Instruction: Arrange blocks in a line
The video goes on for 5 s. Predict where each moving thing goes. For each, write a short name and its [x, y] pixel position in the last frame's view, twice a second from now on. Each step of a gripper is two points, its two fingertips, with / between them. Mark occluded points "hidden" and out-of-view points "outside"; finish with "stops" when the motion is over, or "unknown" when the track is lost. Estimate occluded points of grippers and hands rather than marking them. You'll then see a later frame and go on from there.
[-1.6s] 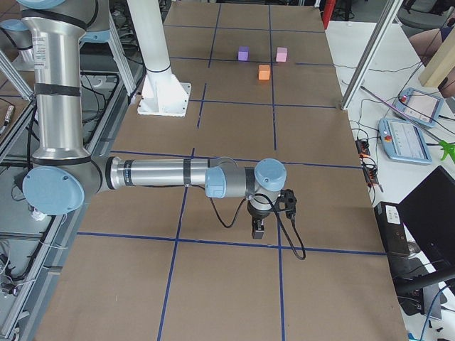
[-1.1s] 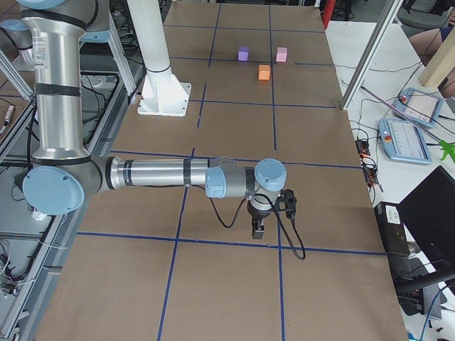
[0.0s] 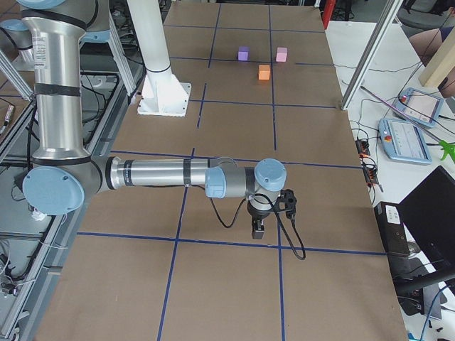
right gripper: outside outside [264, 26]/[264, 21] [262, 42]/[262, 36] [260, 55]/[260, 48] [261, 61]/[261, 55] [263, 68]/[263, 61] [264, 71]/[264, 64] [264, 74]/[264, 68] stops

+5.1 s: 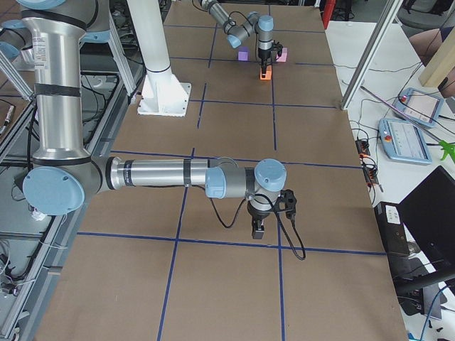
orange block: [265, 72] [267, 63] [270, 53] [271, 43] [267, 42] [265, 48] [265, 51] stops
right gripper: [264, 77]/[264, 71] [266, 66]/[266, 61] [269, 56]/[269, 51] [271, 46]/[271, 41] [267, 45]/[268, 40] [265, 51]/[266, 46] [265, 53]/[266, 48] stops

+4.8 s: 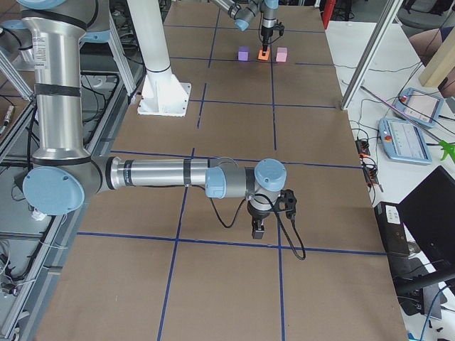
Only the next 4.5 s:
right gripper: [264, 56]/[264, 50] [265, 53]/[266, 47] [267, 49]/[267, 43] [269, 37]/[269, 31] [273, 18]/[273, 13] outside outside outside outside outside

